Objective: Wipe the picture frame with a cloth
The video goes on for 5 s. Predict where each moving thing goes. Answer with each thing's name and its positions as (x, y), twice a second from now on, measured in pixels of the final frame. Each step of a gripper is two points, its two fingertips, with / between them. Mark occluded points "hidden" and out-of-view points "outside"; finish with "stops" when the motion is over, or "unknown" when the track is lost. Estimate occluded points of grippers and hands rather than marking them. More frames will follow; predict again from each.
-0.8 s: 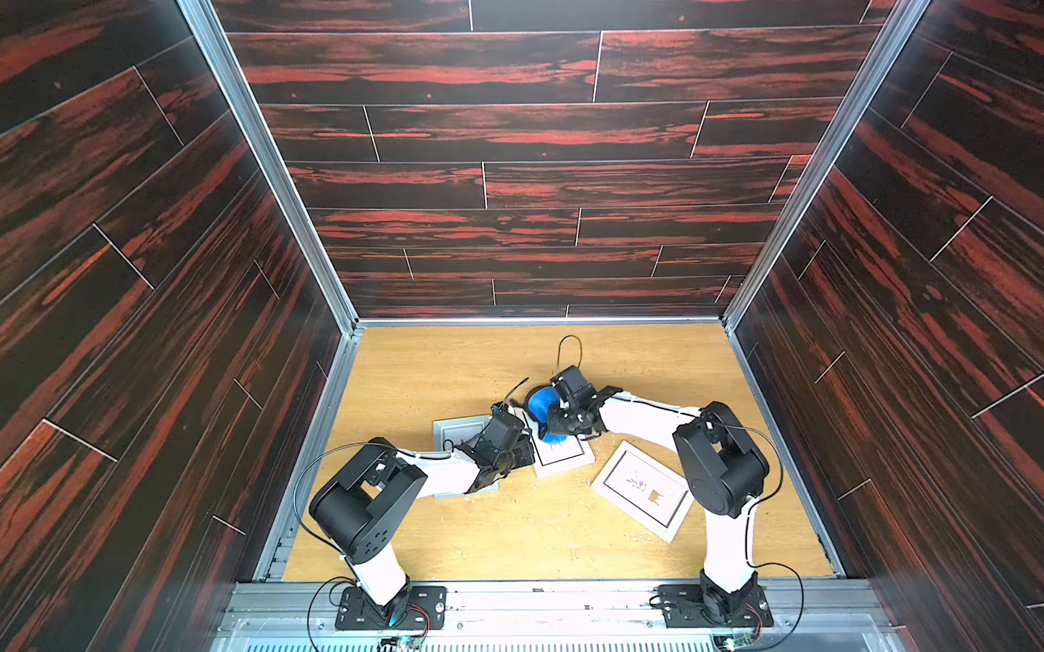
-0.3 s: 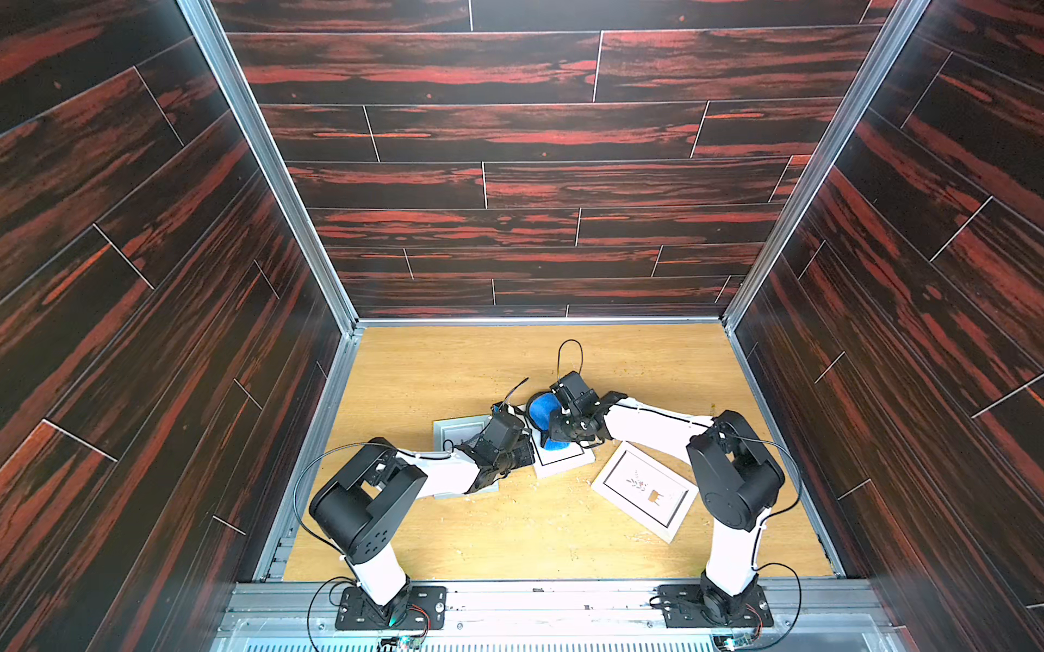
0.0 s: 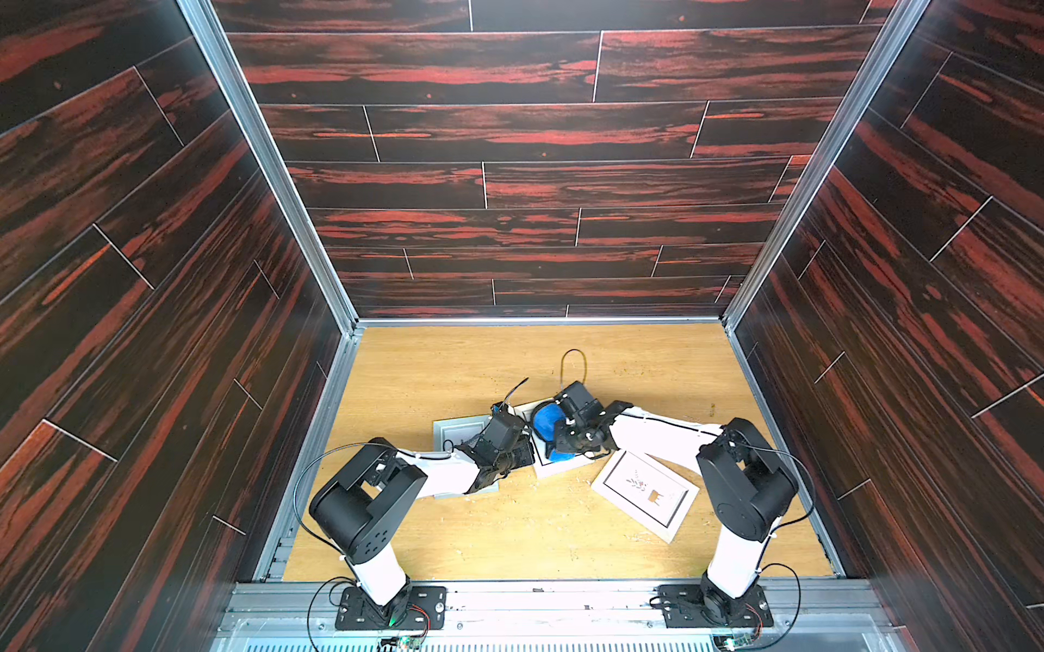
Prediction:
blue cloth: (553, 430) (547, 439) (551, 440) (533, 411) (547, 414) (551, 440) (546, 481) (544, 513) stops
robot's left gripper: (525, 449)/(531, 447) (525, 449)/(531, 447) (525, 449)/(531, 447) (525, 449)/(531, 447) (524, 449)/(531, 447) (536, 433)/(543, 432) (521, 428)/(534, 426) (507, 417)/(525, 413) (474, 411)/(499, 405) (393, 396)/(435, 387) (363, 422)/(402, 409)
robot's right gripper: (561, 442)/(563, 442) (556, 450)/(558, 450) (561, 450)/(564, 451) (541, 421)/(543, 421) (551, 421)/(554, 421) (591, 421)/(593, 421) (572, 501)/(574, 499) (551, 529)/(570, 510) (551, 511)/(584, 480) (649, 377)/(692, 384) (678, 409)/(719, 421)

